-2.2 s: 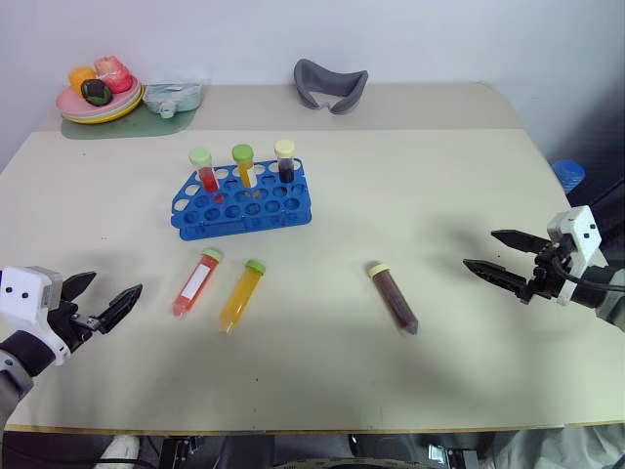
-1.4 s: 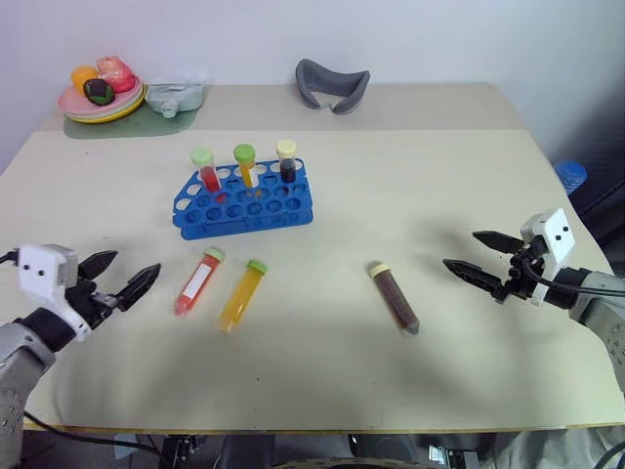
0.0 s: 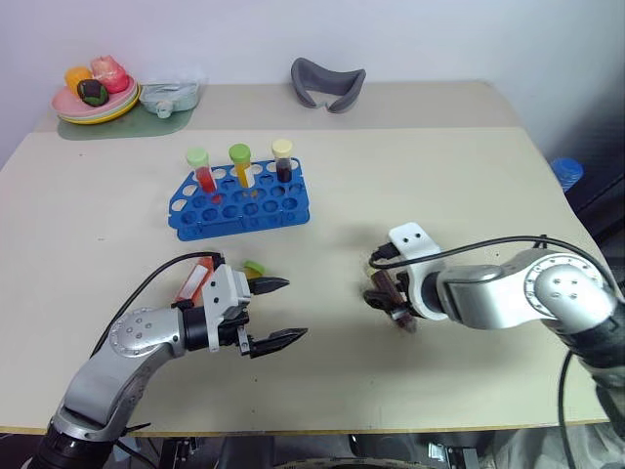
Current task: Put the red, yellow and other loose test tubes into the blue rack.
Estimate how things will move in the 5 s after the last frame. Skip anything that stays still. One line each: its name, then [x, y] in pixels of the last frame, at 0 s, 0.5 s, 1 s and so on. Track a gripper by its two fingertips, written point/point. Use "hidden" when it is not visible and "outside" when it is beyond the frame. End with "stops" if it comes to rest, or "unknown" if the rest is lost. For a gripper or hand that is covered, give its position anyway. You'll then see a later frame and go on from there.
dark brown test tube with cream cap: [394, 298] [394, 298] [394, 298] [396, 295] [398, 292] [383, 267] [310, 173] [272, 156] [276, 165] [280, 171] [280, 178]
left gripper: [290, 282]/[309, 329] [296, 270]/[315, 317] [297, 268]/[317, 314] [293, 275]/[313, 321] [288, 281]/[308, 329] [271, 275]/[294, 320] [207, 239]/[242, 268] [189, 224]/[229, 241] [199, 221]/[239, 239] [208, 219]/[247, 238] [209, 218]/[248, 238]
right gripper: [395, 277]/[364, 296] [398, 278]/[368, 296] [403, 282]/[373, 300] [403, 282]/[379, 295] [402, 281]/[384, 289] [385, 255]/[367, 264] [313, 158]/[292, 170] [276, 137]/[252, 147] [280, 147]/[256, 156] [284, 153]/[261, 162] [286, 161]/[261, 171]

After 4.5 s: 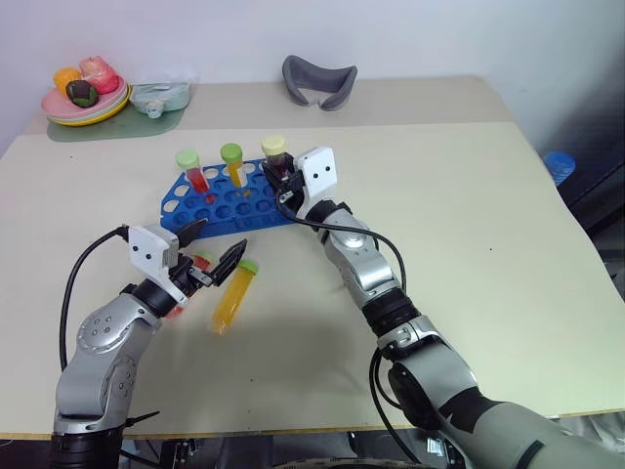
dark brown test tube with cream cap: [280, 171] [280, 178] [280, 185] [282, 192] [286, 192] [289, 192] stops
yellow test tube with green cap: [237, 297] [237, 297] [237, 297] [237, 297] [238, 296] [240, 295] [241, 295] [239, 294] [234, 289] [231, 265] [223, 229]
left gripper: [208, 219]/[247, 238] [209, 218]/[248, 238] [209, 218]/[249, 238] [225, 214]/[263, 240] [229, 236]/[266, 261] [223, 275]/[261, 293] [221, 288]/[257, 303] [226, 289]/[251, 301] [227, 284]/[244, 293] [225, 258]/[244, 267] [217, 218]/[239, 226]
right gripper: [284, 153]/[261, 162] [286, 161]/[261, 171] [287, 168]/[261, 180] [335, 174]/[307, 205] [357, 206]/[339, 247] [356, 251]/[348, 296] [352, 270]/[347, 317] [350, 273]/[345, 320] [349, 272]/[343, 320] stops

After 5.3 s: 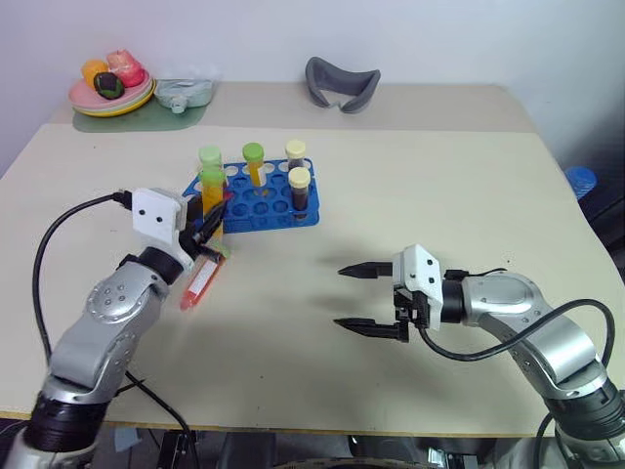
yellow test tube with green cap: [213, 206] [237, 168] [248, 172] [258, 176] [257, 177] [257, 178] [257, 185] [255, 197] [255, 199] [254, 200] [248, 200]
left gripper: [206, 192]/[229, 198] [226, 159]/[250, 164] [237, 163]/[260, 168] [248, 167]/[270, 171] [248, 168]/[270, 172] [247, 170]/[269, 174] [246, 177]/[268, 181] [240, 173]/[279, 186] [206, 178]/[251, 197] [164, 204]/[211, 223] [168, 272]/[208, 285]
right gripper: [338, 273]/[333, 320] [331, 272]/[323, 319] [334, 260]/[324, 306] [338, 248]/[325, 293] [338, 249]/[326, 294] [339, 251]/[326, 295] [339, 251]/[326, 295] [340, 248]/[326, 291] [342, 245]/[328, 287] [344, 242]/[330, 284] [340, 247]/[327, 289]

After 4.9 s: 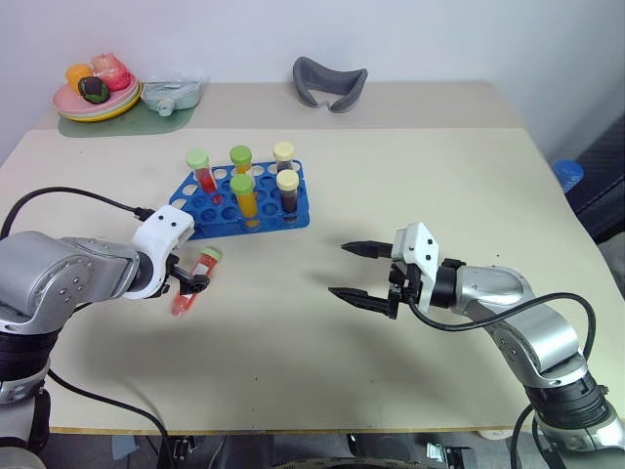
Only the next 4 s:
red test tube with white label: [196, 281] [196, 281] [189, 279] [181, 278] [154, 216] [165, 166] [183, 180] [200, 186] [205, 190]
left gripper: [166, 272]/[207, 284] [176, 274]/[212, 287] [180, 273]/[201, 282] [174, 272]/[193, 281] [147, 210]/[171, 217] [152, 157]/[181, 161] [173, 170]/[198, 173] [189, 177]/[213, 179] [195, 183]/[218, 184]
right gripper: [341, 246]/[328, 288] [337, 249]/[324, 292] [336, 251]/[323, 294] [335, 251]/[322, 294] [333, 251]/[321, 294] [329, 235]/[313, 278] [335, 225]/[316, 264] stops

